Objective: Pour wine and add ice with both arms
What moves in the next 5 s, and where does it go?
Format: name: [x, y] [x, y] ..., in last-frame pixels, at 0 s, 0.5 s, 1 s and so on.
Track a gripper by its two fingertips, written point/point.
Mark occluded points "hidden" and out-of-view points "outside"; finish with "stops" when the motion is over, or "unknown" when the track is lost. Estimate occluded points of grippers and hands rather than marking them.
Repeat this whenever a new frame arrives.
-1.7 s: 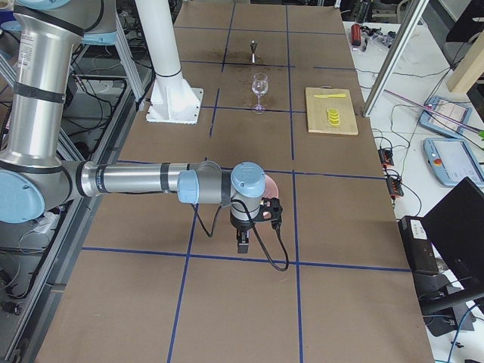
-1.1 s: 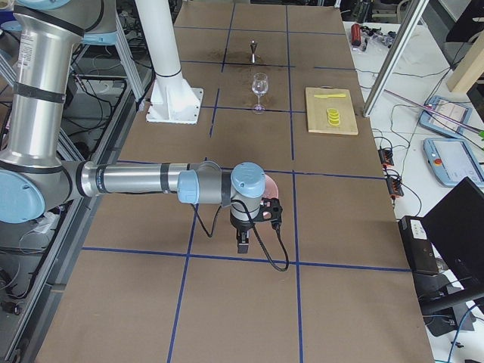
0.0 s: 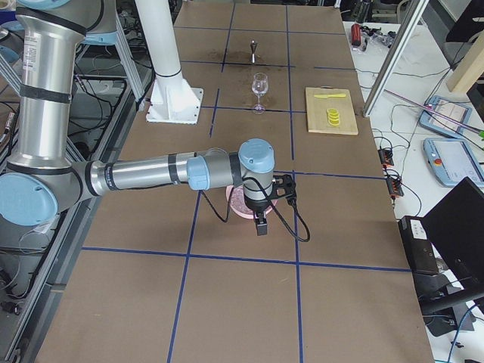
robot's left gripper: outside outside outside [280, 9]/[272, 12] [275, 20]/[268, 25] [267, 31]/[261, 37] [259, 38]/[254, 45] [257, 40]/[253, 47] [255, 45]/[251, 53] [254, 49]/[251, 56] [255, 50]/[252, 56]
robot's right gripper: [256, 207]/[260, 232] [260, 204]/[266, 228] [266, 198]/[274, 221] [265, 198]/[273, 222] [265, 200]/[272, 223] stops

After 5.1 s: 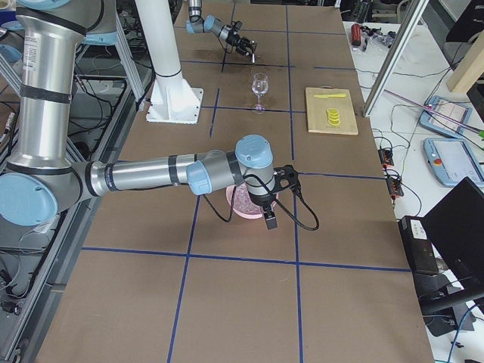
robot's left gripper: [255, 50]/[252, 56] [255, 50]/[252, 55] [255, 50]/[252, 56] [255, 51]/[253, 56] [255, 53]/[254, 55] [255, 52]/[254, 54] [255, 48]/[254, 50] [254, 43]/[253, 46] [247, 47]/[244, 49] [252, 54]/[249, 55] [254, 62]/[250, 63]

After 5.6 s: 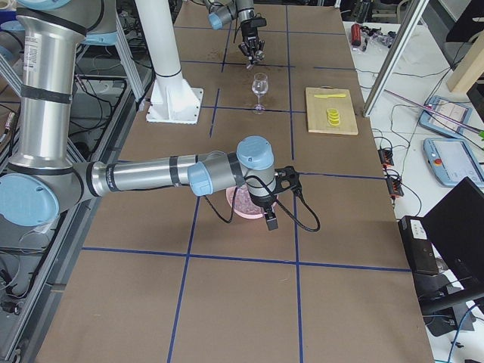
steel jigger: [255, 61] [255, 62] [255, 64] [252, 66] stops
robot's left gripper: [256, 65]/[252, 66] [256, 67]/[253, 68] [256, 69]/[252, 70] [252, 71]/[249, 72] [248, 72]/[245, 73] stops

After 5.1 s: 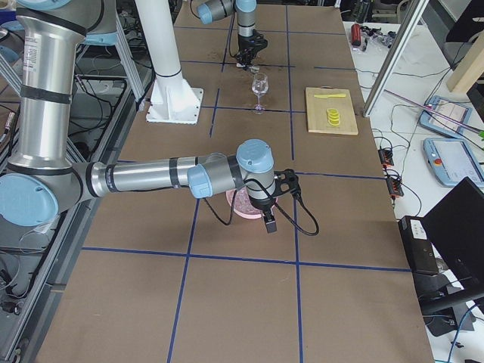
steel jigger: [249, 67] [249, 67] [249, 67] [250, 67] [254, 59] [259, 52] [263, 45] [266, 38] [269, 35] [266, 38] [261, 43]
robot's left gripper: [247, 69]/[244, 71] [247, 67]/[244, 69] [248, 68]/[245, 70] [249, 67]/[245, 69] [251, 61]/[248, 63] [260, 54]/[257, 56] [265, 48]/[262, 50] [268, 41]/[265, 43] [271, 36]/[269, 38] [265, 44]/[263, 45] [261, 46]/[260, 48]

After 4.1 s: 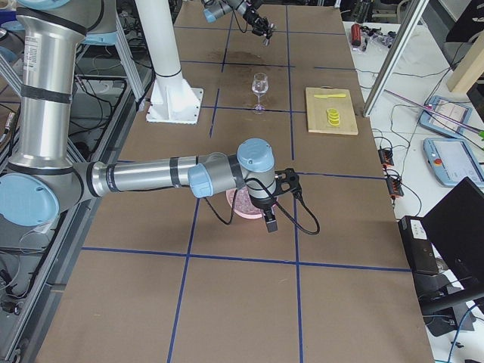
steel jigger: [269, 35] [265, 39] [260, 44] [258, 48] [257, 51] stops
robot's left gripper: [271, 37]/[269, 39] [263, 45]/[262, 47] [261, 47]/[260, 49] [259, 51]/[258, 52] [259, 53]/[258, 54] [258, 54]/[257, 55] [258, 54]/[257, 56] [258, 50]/[254, 57] [259, 47]/[255, 53] [260, 42]/[256, 48] [261, 36]/[256, 41]

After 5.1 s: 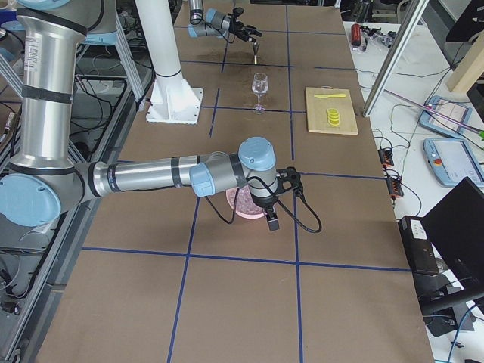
robot's left gripper: [261, 34]/[256, 40] [270, 27]/[264, 35] [289, 21]/[281, 31] [306, 5]/[297, 15] outside outside outside outside stops
robot's right gripper: [265, 203]/[273, 227] [265, 203]/[273, 227] [265, 203]/[273, 227] [265, 203]/[272, 227] [264, 204]/[272, 227] [264, 204]/[272, 228] [264, 204]/[272, 228] [264, 204]/[272, 227] [266, 194]/[272, 218] [267, 173]/[270, 194] [263, 176]/[265, 195]

